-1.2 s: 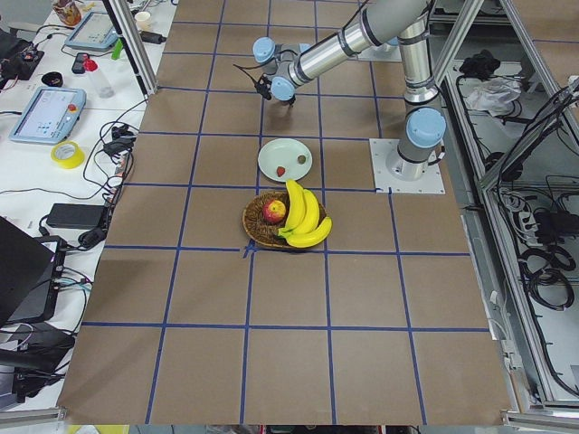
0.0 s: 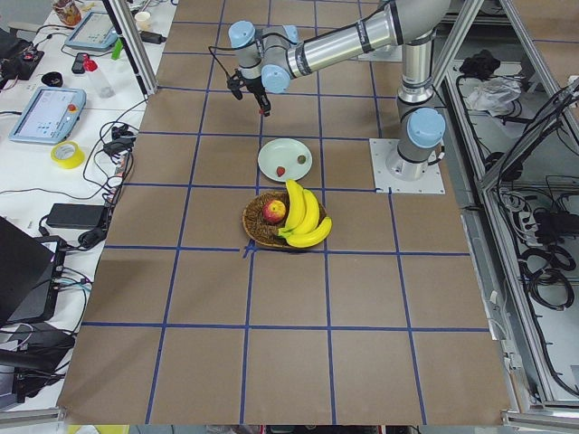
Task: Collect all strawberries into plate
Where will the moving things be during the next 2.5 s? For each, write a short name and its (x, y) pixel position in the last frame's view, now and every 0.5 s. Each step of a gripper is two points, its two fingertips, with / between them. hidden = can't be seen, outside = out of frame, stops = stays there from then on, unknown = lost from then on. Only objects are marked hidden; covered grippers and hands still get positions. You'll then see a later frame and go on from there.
red strawberry: (264, 112) (272, 133) (280, 153) (283, 163) stops
robot's left gripper: (268, 126)/(265, 121) (283, 153)/(280, 148) (283, 159)/(277, 145) (261, 126)/(256, 109) (262, 90)/(261, 72) (273, 80)/(275, 62)

